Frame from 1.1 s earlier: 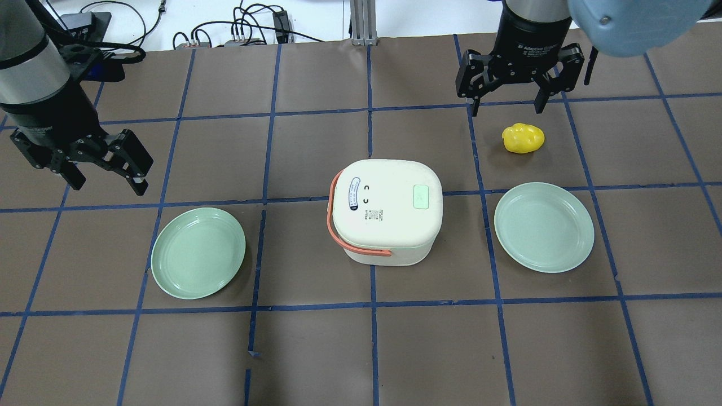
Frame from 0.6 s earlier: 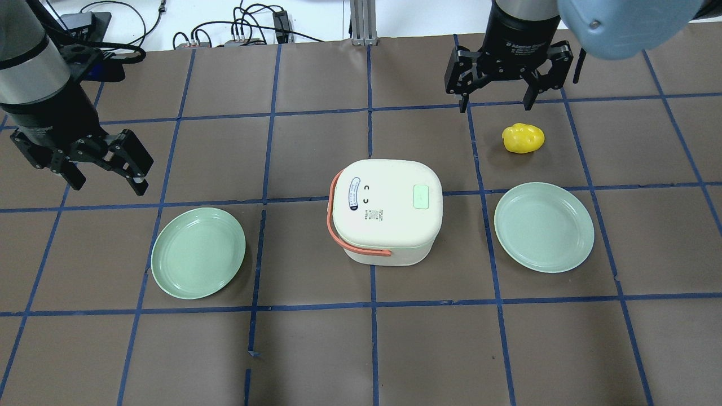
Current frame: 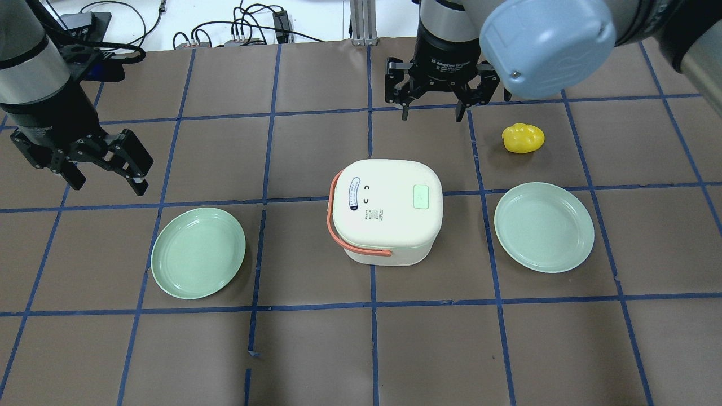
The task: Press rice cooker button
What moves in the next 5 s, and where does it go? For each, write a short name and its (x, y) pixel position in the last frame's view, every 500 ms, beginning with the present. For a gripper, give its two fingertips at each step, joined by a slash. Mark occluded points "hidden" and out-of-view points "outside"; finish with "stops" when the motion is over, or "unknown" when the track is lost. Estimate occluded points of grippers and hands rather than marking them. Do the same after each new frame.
white rice cooker lid: (387, 203) (387, 203) (387, 203) (387, 203) (387, 203) (387, 203) (387, 203) (389, 203) (380, 197) (349, 180) (335, 173)
right gripper: (404, 120)/(459, 121) (407, 137)/(445, 138) (410, 154)/(430, 155) (414, 171)/(418, 171) (420, 180)/(424, 180) (419, 189)/(424, 189) (419, 194)/(423, 194) (419, 194)/(423, 194) (423, 175)/(437, 174) (435, 120)/(481, 116) (446, 96)/(507, 91)

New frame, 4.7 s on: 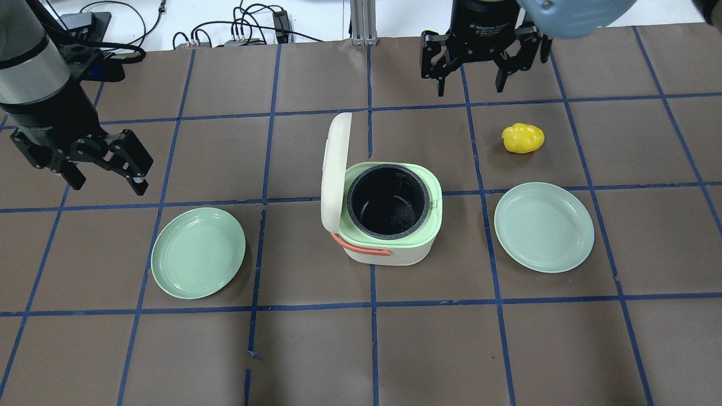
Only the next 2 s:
right gripper: (440, 96)/(500, 91) (450, 96)/(512, 91) (457, 97)/(521, 94) (468, 108)/(532, 105) (476, 116)/(539, 113)

